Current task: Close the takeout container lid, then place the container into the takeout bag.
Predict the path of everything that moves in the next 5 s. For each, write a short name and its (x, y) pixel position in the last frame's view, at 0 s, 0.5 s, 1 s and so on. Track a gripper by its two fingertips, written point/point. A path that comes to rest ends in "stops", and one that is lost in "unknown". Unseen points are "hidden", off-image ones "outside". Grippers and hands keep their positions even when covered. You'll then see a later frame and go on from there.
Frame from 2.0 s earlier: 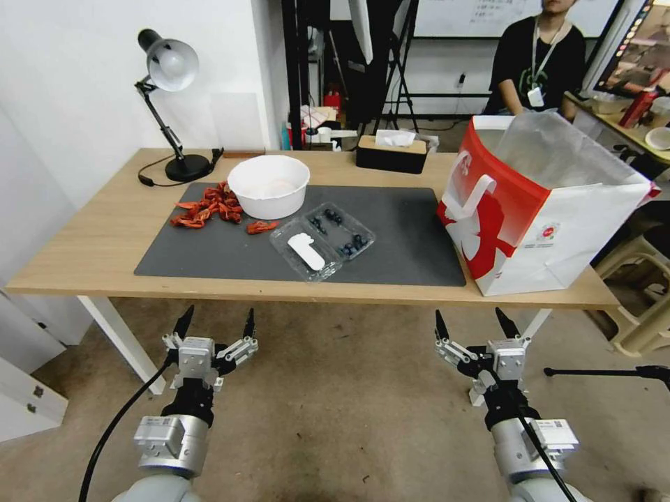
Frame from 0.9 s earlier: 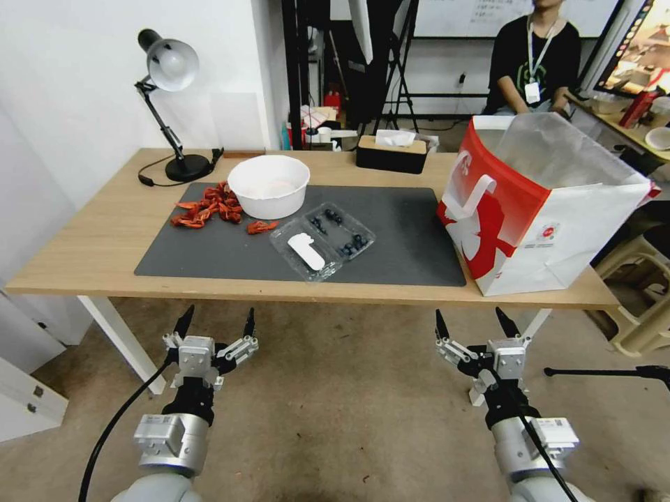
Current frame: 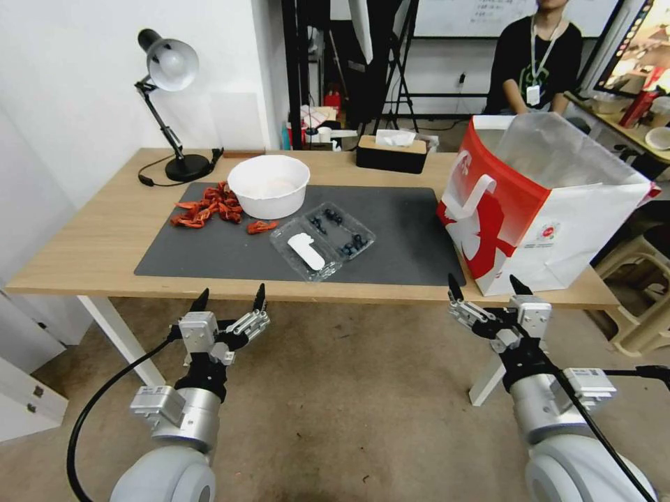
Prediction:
robot's left gripper: (210, 291)/(263, 286) (205, 293)/(257, 287) (199, 293)/(251, 286) (196, 295)/(249, 287) stops
robot's right gripper: (510, 276)/(451, 275) (461, 254)/(413, 254) (421, 231)/(378, 230) (403, 228)/(363, 228) (407, 230)/(368, 231) (413, 240)/(373, 242) (412, 247)/(371, 249) (411, 249)/(369, 251) (409, 249)/(367, 250) (441, 219)/(394, 218) (505, 261)/(439, 264)

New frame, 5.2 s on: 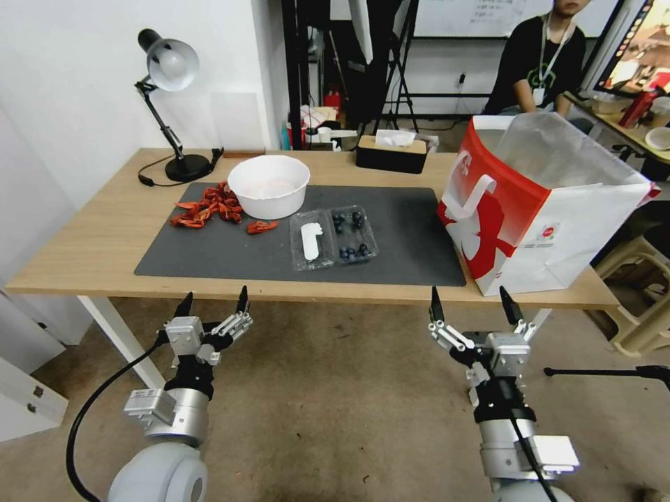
clear plastic clamshell container of blueberries: (334, 237) (334, 237) (334, 237) (334, 237) (334, 237) (334, 237) (332, 236) (334, 233) (341, 230) (350, 229) (353, 229)
robot's left gripper: (194, 294)/(245, 288) (208, 291)/(257, 286) (271, 287)/(301, 269) (321, 284)/(332, 248) (329, 271)/(338, 235) (332, 272)/(342, 236) (321, 265)/(331, 230) (317, 256)/(337, 230) (319, 242)/(347, 225) (337, 233)/(367, 219) (355, 237)/(378, 213)
robot's right gripper: (501, 287)/(435, 287) (493, 298)/(430, 297) (484, 302)/(423, 302) (489, 304)/(428, 304) (498, 302)/(436, 300) (504, 300)/(442, 297) (502, 301)/(440, 298) (496, 303)/(435, 301) (495, 305)/(434, 303) (498, 304)/(437, 302) (502, 305)/(441, 302)

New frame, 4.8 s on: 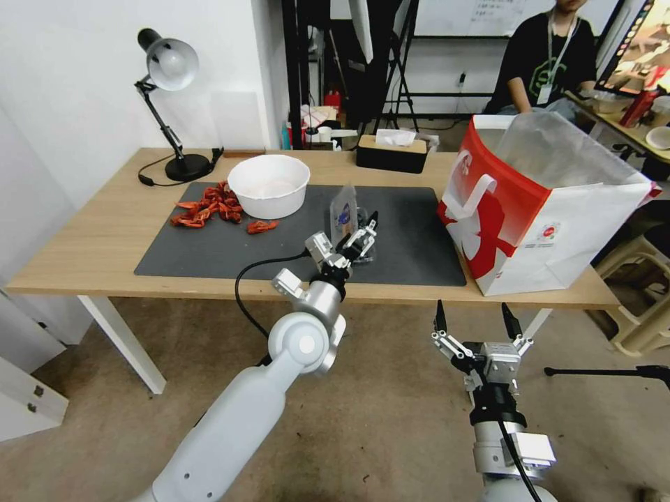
robot's left gripper: (351, 235)/(376, 215) (354, 243)/(375, 216) (359, 243)/(372, 228) (368, 238)/(368, 238) (372, 240)/(372, 239) (369, 240)/(370, 240) (366, 241)/(367, 241) (365, 240)/(365, 240) (364, 240)/(364, 240) (361, 240)/(361, 240) (330, 224)/(334, 223)
robot's right gripper: (502, 304)/(440, 302) (502, 304)/(441, 301) (503, 291)/(442, 287) (487, 268)/(439, 259) (454, 248)/(418, 231) (412, 238)/(381, 218) (397, 233)/(368, 214) (382, 235)/(356, 218) (368, 233)/(356, 226) (363, 232)/(363, 232) (363, 231)/(363, 231)

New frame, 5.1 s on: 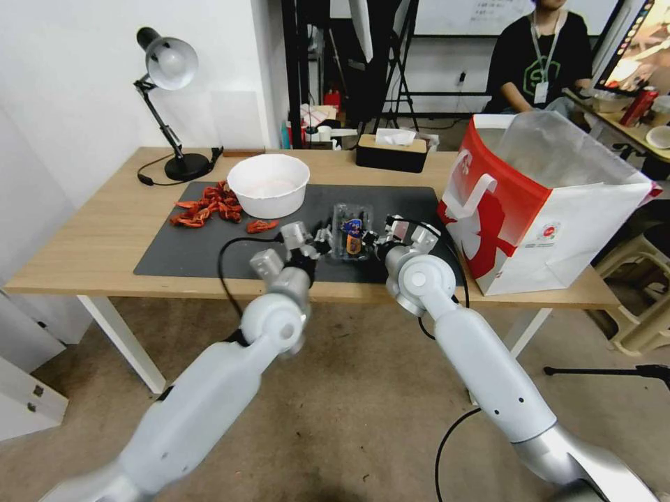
clear plastic clamshell container of blueberries: (353, 233) (356, 234) (358, 233) (359, 231) (357, 223) (423, 139) (486, 128) (528, 168) hidden hidden hidden
robot's left gripper: (321, 223)/(329, 220) (263, 229)/(296, 231) (214, 252)/(261, 254) (198, 280)/(245, 281) (192, 286)/(240, 286) (190, 285)/(239, 286) (195, 282)/(243, 283) stops
robot's right gripper: (363, 231)/(363, 231) (366, 232)/(366, 232) (371, 230)/(371, 230) (371, 229)/(371, 229) (368, 214)/(368, 214) (431, 121)/(431, 121) (569, 86)/(569, 86) (581, 148)/(574, 143) (586, 124)/(564, 102) (507, 149)/(457, 155) (505, 240)/(444, 251)

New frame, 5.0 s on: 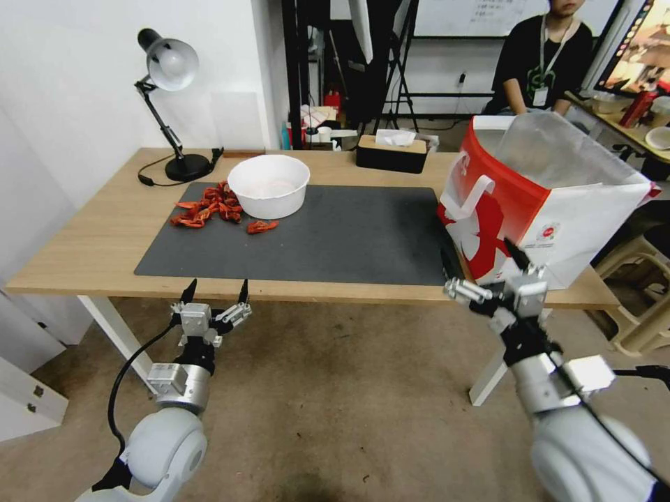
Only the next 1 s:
robot's right gripper: (505, 240)/(444, 251) (486, 297)/(431, 301) (486, 300)/(432, 302)

